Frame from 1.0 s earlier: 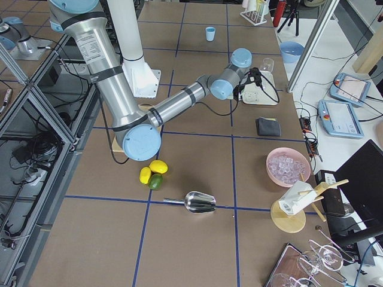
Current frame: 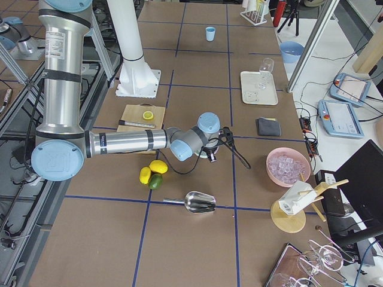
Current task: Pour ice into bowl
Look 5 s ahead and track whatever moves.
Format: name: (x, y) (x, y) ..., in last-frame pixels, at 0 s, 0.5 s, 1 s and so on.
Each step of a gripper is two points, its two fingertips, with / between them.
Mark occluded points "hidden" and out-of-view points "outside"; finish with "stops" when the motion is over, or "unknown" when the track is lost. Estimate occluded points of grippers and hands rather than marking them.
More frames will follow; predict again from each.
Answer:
robot's right gripper: (209, 156)/(209, 157) (209, 162)/(209, 163) (209, 162)/(209, 163) (214, 158)/(218, 170) (217, 171)/(224, 191) (208, 179)/(210, 201) (202, 183)/(202, 204) (200, 181)/(202, 202) (199, 181)/(201, 202) (197, 184)/(199, 206) (197, 185)/(198, 206)

